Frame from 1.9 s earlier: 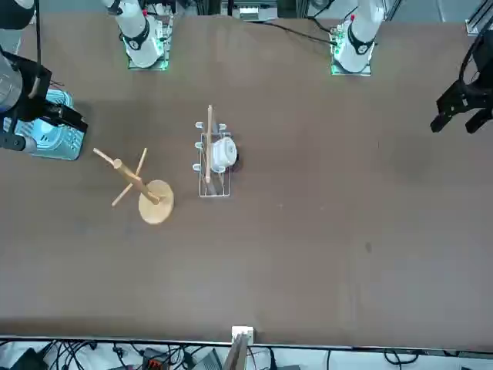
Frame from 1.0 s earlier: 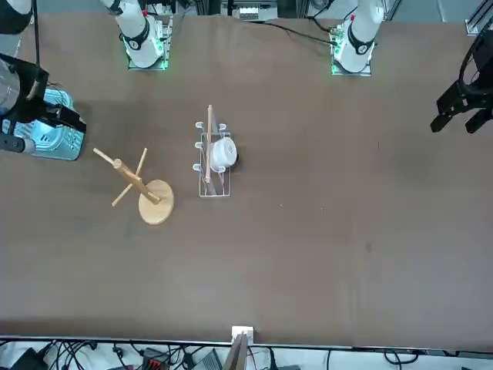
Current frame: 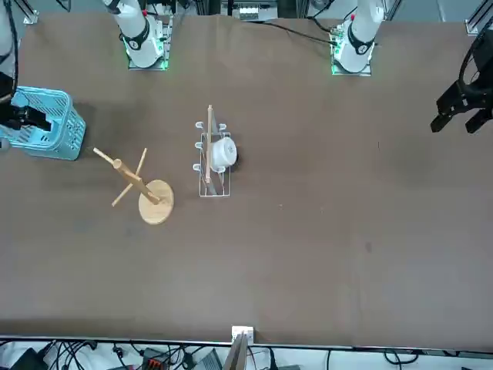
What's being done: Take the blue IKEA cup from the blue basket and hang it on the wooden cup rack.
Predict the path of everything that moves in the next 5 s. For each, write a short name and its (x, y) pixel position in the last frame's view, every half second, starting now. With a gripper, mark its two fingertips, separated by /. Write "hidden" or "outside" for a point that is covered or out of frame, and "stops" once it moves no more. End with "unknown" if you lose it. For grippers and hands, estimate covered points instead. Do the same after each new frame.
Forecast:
left gripper: (50, 127)/(22, 129) (43, 120)/(17, 125) (45, 113)/(20, 119) (46, 116)/(23, 121) (54, 122)/(33, 127) (57, 123)/(37, 129) stops

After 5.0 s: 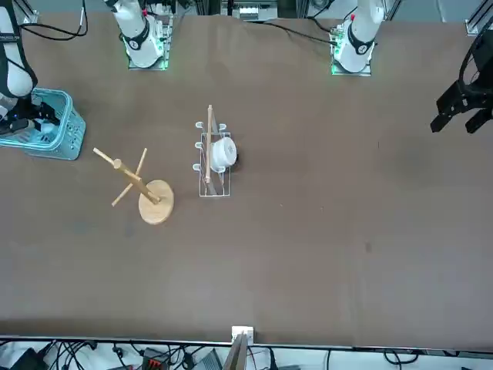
light blue cup: (46, 133) (46, 133) (42, 135) (38, 136) (25, 131) (17, 126) (25, 122) (47, 126) (65, 139) (75, 151) (79, 156)
left gripper: (59, 123)/(40, 129) (59, 123)/(40, 129) (51, 125)/(31, 132) (42, 127)/(22, 134) (25, 119)/(7, 130) (15, 110)/(0, 126) (20, 102)/(5, 124) (39, 105)/(27, 132) (55, 119)/(46, 147) (66, 133)/(58, 160) (71, 139)/(64, 166)

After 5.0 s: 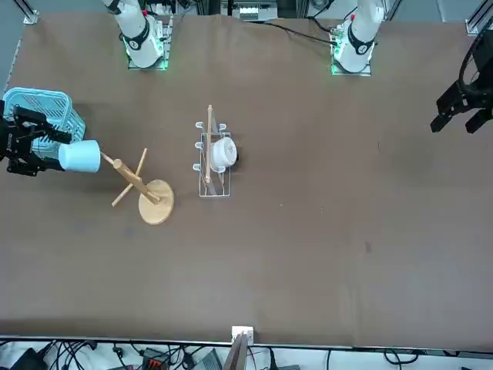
light blue cup: (79, 156) (82, 158) (86, 159) (88, 160) (91, 161) (98, 158) (101, 160) (104, 162) stops
left gripper: (71, 139)/(64, 166) (74, 141)/(67, 168) (78, 144)/(71, 170) (80, 144)/(74, 170) (82, 144)/(77, 170) (87, 150)/(82, 168) (90, 152)/(84, 169) (88, 148)/(81, 172) (81, 144)/(73, 173) (65, 136)/(51, 160) (56, 134)/(29, 146)

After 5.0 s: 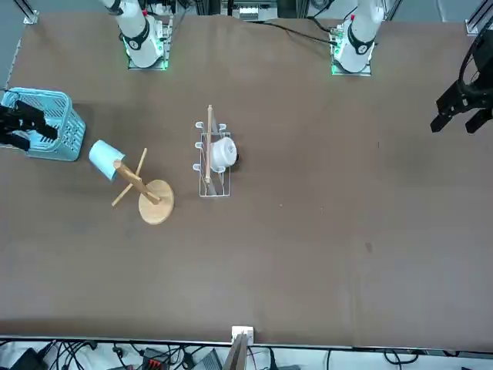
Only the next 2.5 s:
left gripper: (56, 134)/(29, 146) (42, 131)/(12, 132) (43, 124)/(11, 121) stops

